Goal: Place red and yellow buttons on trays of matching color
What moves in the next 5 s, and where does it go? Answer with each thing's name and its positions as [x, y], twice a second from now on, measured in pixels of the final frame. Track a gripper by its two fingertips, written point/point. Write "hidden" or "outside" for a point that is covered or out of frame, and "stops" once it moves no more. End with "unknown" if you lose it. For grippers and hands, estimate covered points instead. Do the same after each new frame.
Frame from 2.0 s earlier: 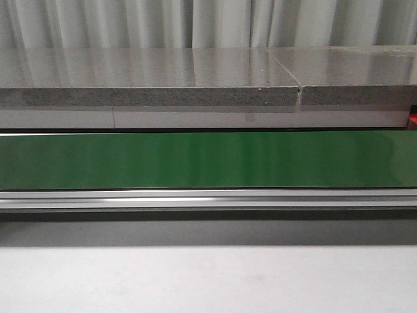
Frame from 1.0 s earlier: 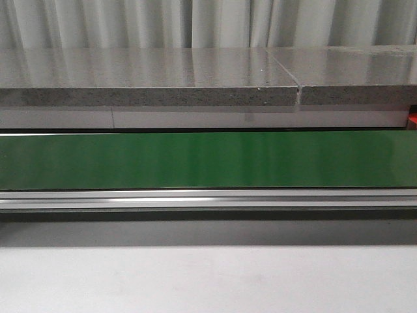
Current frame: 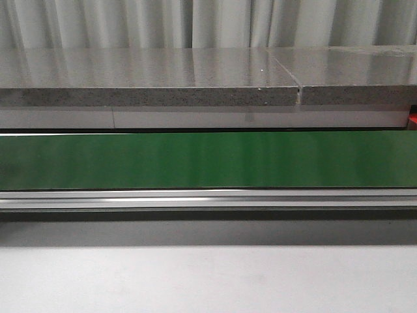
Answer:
red push button: hidden hidden hidden hidden [2, 154] [9, 144] [24, 143] [39, 141] [58, 141] [80, 140] [101, 140]

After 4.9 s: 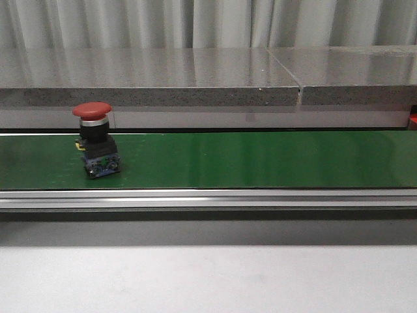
red push button: [97, 140] [115, 140] [132, 140] [151, 140] [170, 140] [191, 139] [211, 139] [231, 139] [251, 139] [271, 138] [300, 83]
yellow push button: hidden hidden hidden hidden [3, 143] [9, 136] [24, 134] [42, 134] [60, 133] [78, 133] [95, 133]
robot's right gripper: outside outside outside outside outside outside outside [324, 9]/[372, 14] [270, 76]/[312, 73] [268, 121]/[293, 117] [296, 67]/[321, 67]

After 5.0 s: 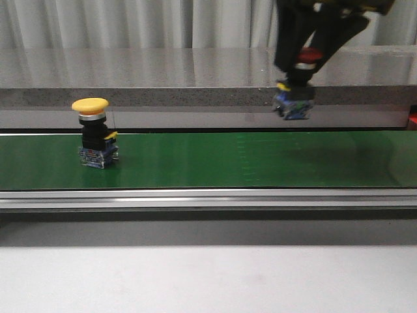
yellow push button: [95, 133] [113, 133] [131, 133] [149, 132] [166, 132] [183, 132] [201, 132] [220, 131] [238, 131] [256, 131] [274, 131]
robot's right gripper: [296, 67]/[321, 67] outside outside outside outside outside outside outside outside [357, 32]/[398, 33] [295, 107]/[327, 102]

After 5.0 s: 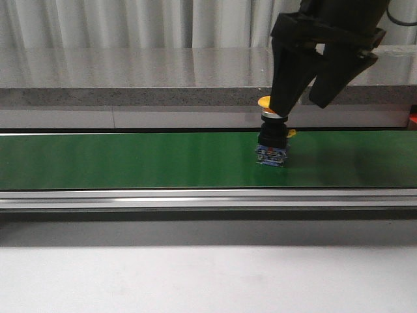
yellow push button: [274, 131] [285, 128] [351, 95] hidden hidden hidden hidden hidden hidden hidden hidden
robot's right gripper: [295, 107]/[327, 102] [291, 114]/[311, 110] [349, 77]/[376, 78] outside outside outside outside outside outside outside outside

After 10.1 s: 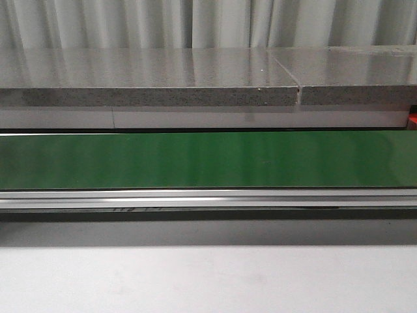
red push button: hidden hidden hidden [3, 134] [15, 132] [30, 130] [46, 129] [64, 129] [81, 129] [97, 129] [115, 128]

